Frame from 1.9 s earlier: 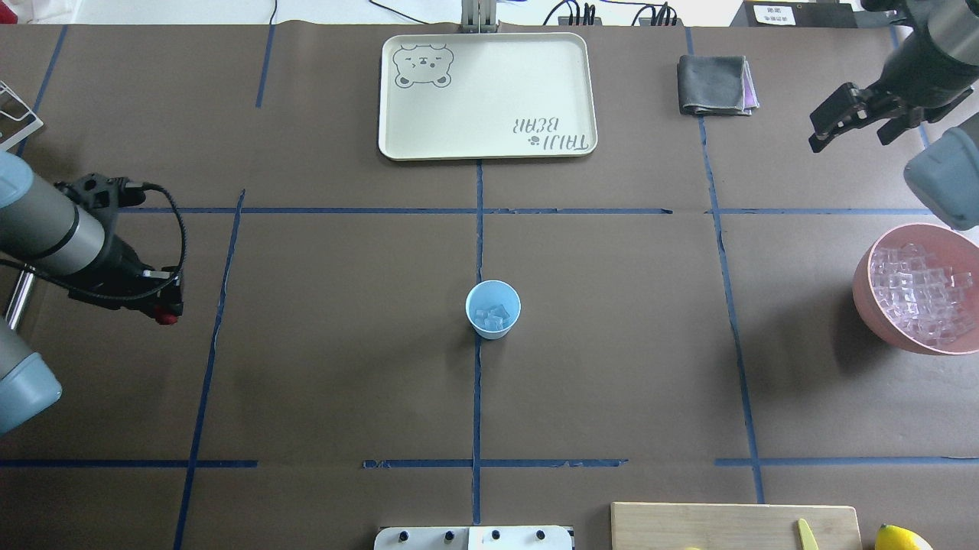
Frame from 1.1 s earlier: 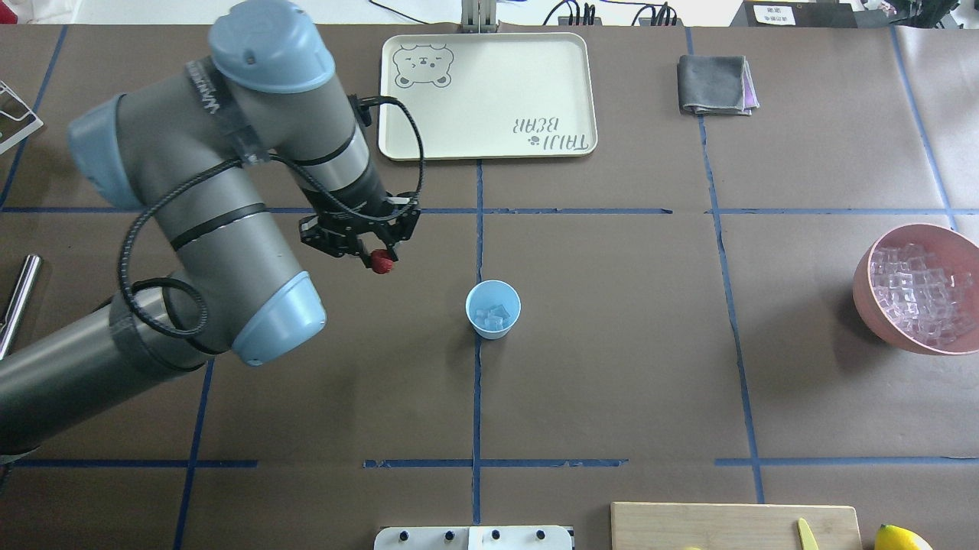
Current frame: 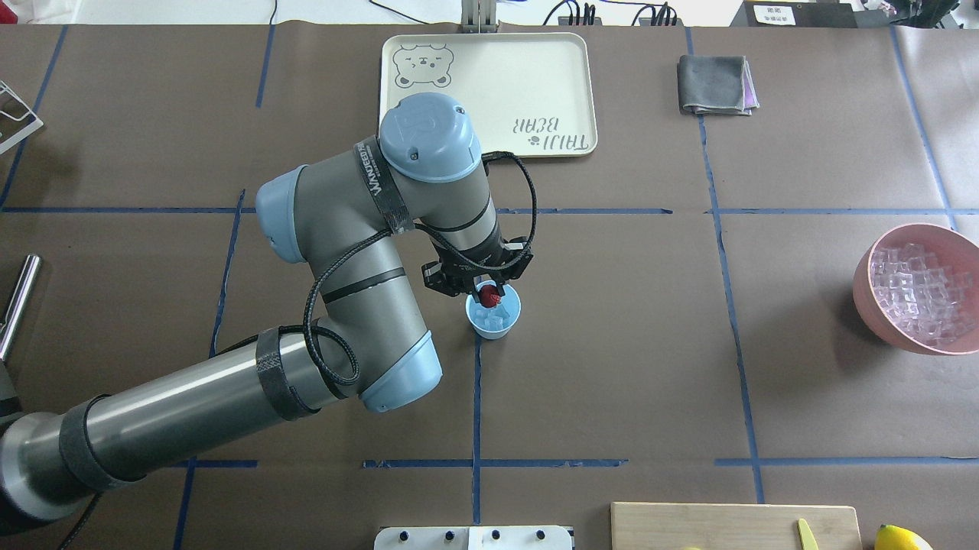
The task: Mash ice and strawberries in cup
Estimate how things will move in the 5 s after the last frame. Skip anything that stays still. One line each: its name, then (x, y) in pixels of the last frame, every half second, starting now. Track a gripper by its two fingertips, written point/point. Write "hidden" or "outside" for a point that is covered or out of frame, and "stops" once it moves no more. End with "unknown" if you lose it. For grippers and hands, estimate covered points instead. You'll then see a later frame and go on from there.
robot's left gripper: (480, 296)/(500, 290) (472, 302)/(508, 293) (429, 276)/(491, 263) (282, 235)/(346, 237) (117, 226)/(180, 239) (0, 262)/(64, 274) outside/(40, 293) outside/(51, 289) (10, 277)/(66, 277) (5, 283)/(60, 282) outside/(53, 287)

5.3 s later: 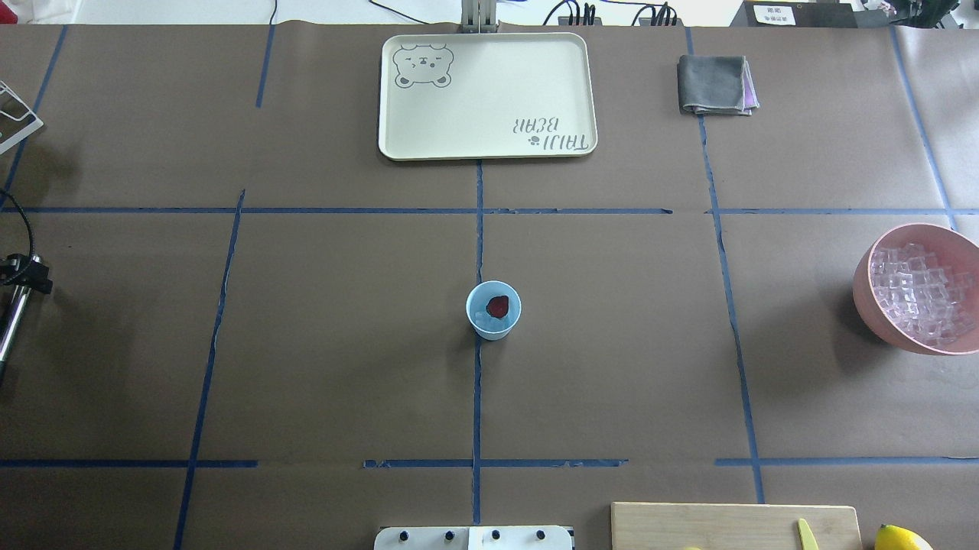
steel muddler with black tip: (15, 315) (20, 313) (53, 272) (145, 214) (288, 192) (375, 200) (416, 206) (419, 223) (440, 237) (479, 242) (488, 255)
robot's left gripper: outside/(52, 289) (22, 291)/(40, 290) (51, 247)/(69, 247) (153, 166)/(171, 171) (298, 150)/(318, 159) (394, 160)/(412, 168) (409, 167)/(426, 173) (410, 195)/(429, 205) (442, 194)/(462, 205) (473, 206)/(492, 216) (484, 215)/(502, 226)

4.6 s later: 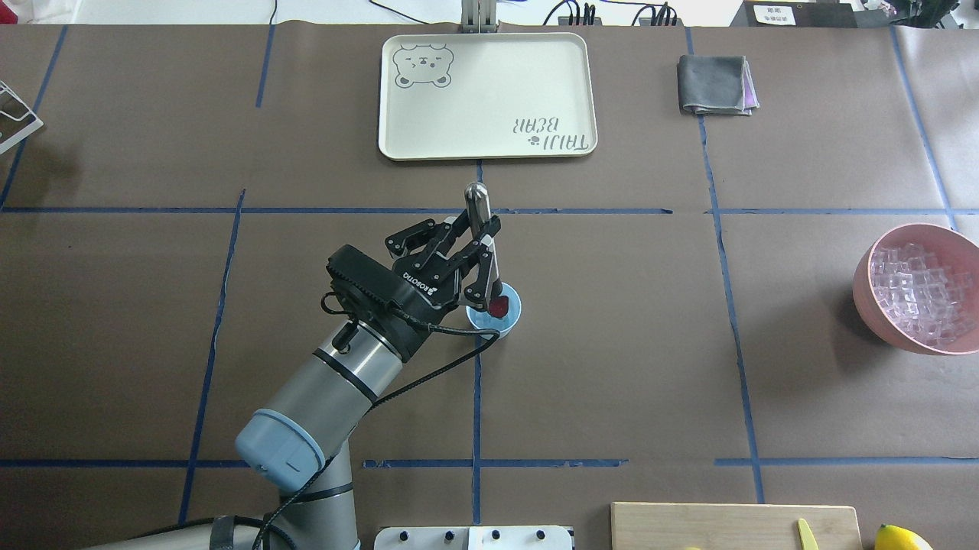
steel muddler with black tip: (485, 246) (488, 257) (488, 268) (487, 275) (487, 271) (484, 231) (445, 186) (365, 174) (284, 163) (207, 191) (133, 241)
robot's left gripper: (478, 208)/(496, 218) (484, 218)/(503, 229) (486, 230)/(504, 240) (484, 238)/(501, 248) (484, 240)/(501, 250) (485, 202)/(503, 212) (465, 123)/(484, 131) (395, 82)/(412, 83) (290, 107)/(307, 105) (199, 160)/(215, 157) (123, 218)/(140, 216)

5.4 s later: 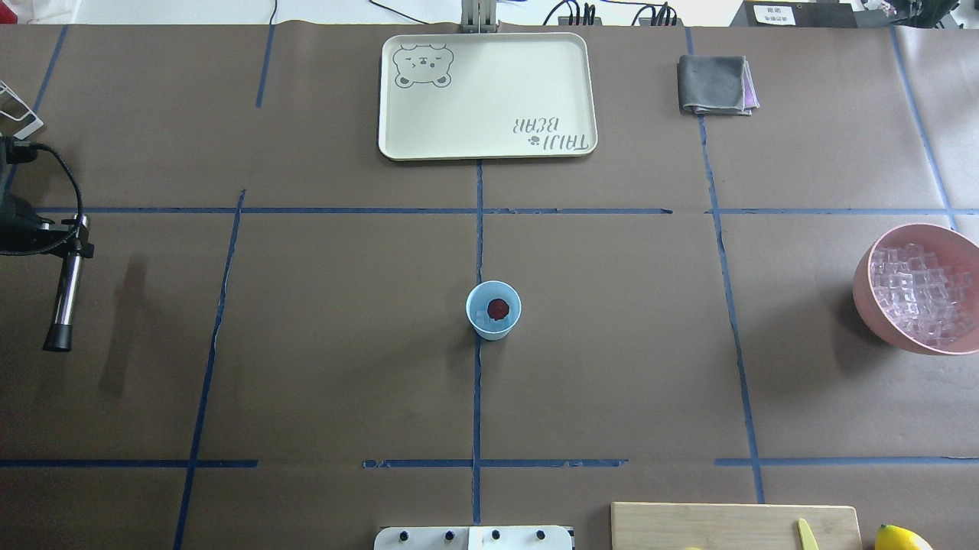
steel muddler with black tip: (69, 284) (30, 290) (5, 290) (8, 294) stops
robot's left gripper: (76, 253)/(93, 252) (42, 261)/(59, 263) (9, 260)/(27, 262) outside/(25, 265) outside/(32, 262) outside outside outside outside outside outside

